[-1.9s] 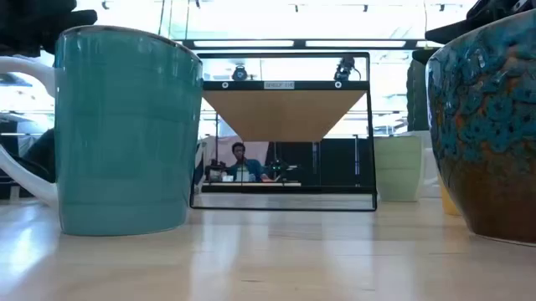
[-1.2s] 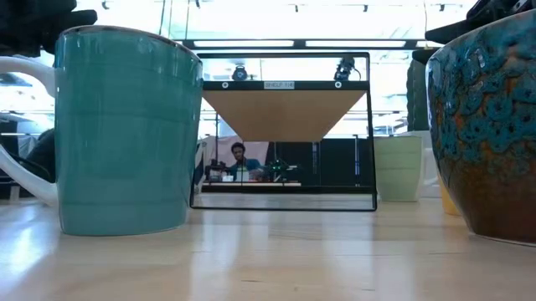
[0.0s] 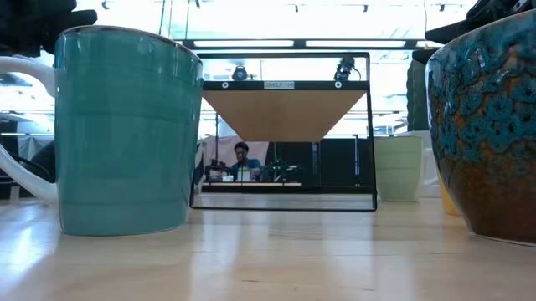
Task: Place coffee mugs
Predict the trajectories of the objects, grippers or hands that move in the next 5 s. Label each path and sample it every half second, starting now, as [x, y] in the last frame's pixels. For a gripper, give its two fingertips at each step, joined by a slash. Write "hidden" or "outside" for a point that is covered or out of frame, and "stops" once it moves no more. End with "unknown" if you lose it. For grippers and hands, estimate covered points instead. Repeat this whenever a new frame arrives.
robot's left gripper: [97, 9]/outside [97, 9]/outside outside outside outside outside outside stops
robot's right gripper: [424, 38]/[412, 56] [424, 38]/[412, 56] [419, 21]/[410, 40] [421, 7]/[411, 29] [391, 41]/[392, 54] [383, 85]/[386, 91] [443, 117]/[445, 118] [431, 127]/[433, 129] [429, 148]/[430, 149] [419, 150]/[421, 152] [418, 150]/[421, 152]

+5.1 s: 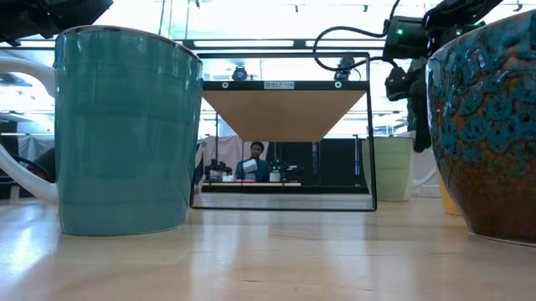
pale green mug: [391, 168] [392, 168] [390, 168] [384, 156] [376, 140] [364, 107] [338, 71] [313, 86] hidden hidden hidden
robot's right gripper: [417, 151]/[419, 153] [417, 157]/[419, 158] [417, 161]/[418, 162] [413, 156]/[413, 156] [400, 133]/[400, 134] [385, 103]/[386, 103] [357, 77]/[357, 78] [330, 92]/[330, 93] [328, 102]/[328, 103] stops

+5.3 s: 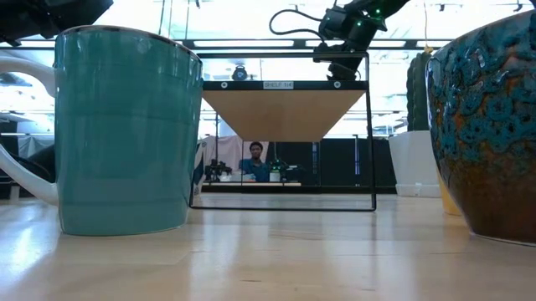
robot's right gripper: [325, 104]/[326, 103] [325, 104]/[329, 104] [331, 106]/[334, 107] [327, 104]/[331, 106] [322, 103]/[328, 105] [323, 103]/[328, 105] [324, 96]/[329, 98] [344, 90]/[349, 93] [397, 81]/[396, 89] [501, 75]/[472, 91] outside/[521, 95]

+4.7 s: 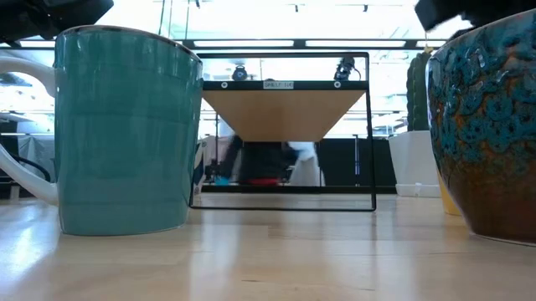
yellow mug: [471, 167] [471, 167] [468, 167] [461, 167] [440, 151] [407, 112] [374, 73] [327, 71] [311, 91] stops
robot's right gripper: outside/[506, 100] outside outside/[521, 156] [533, 155]/[521, 157] [511, 154]/[506, 155] [457, 99]/[454, 100] [402, 69]/[401, 70] [350, 70]/[349, 72] [333, 88]/[332, 90] stops

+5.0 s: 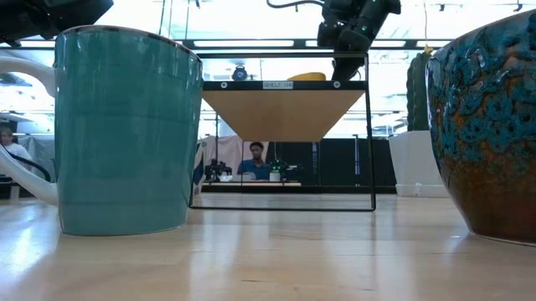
blue and brown textured mug: [499, 127] [499, 127] [499, 127] [499, 127] [499, 127] [499, 127] [499, 127] [496, 126] [490, 124] [484, 122] [486, 128]
robot's right gripper: [329, 89]/[329, 91] [332, 94]/[331, 97] [333, 97]/[334, 99] [331, 94]/[331, 96] [337, 77]/[338, 79] [384, 52]/[378, 63] [506, 47]/[476, 71] outside/[526, 78] outside/[523, 103] outside outside

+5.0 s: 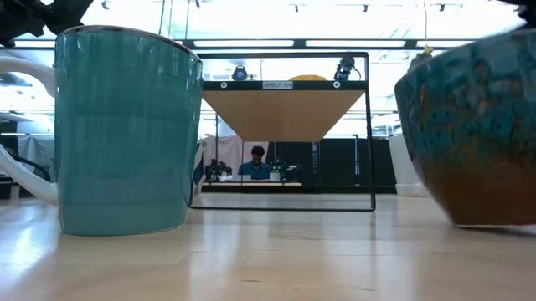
blue and brown textured mug: [486, 128] [474, 110] [459, 109] [421, 73] [372, 34] [328, 39] [312, 62] [311, 68] stops
robot's right gripper: outside [517, 59]/[504, 65] [495, 65]/[485, 69] [459, 39]/[454, 43] [410, 4]/[408, 8] [362, 12]/[360, 15] [341, 45]/[341, 46] [339, 52]/[339, 55] [346, 68]/[346, 71] stops

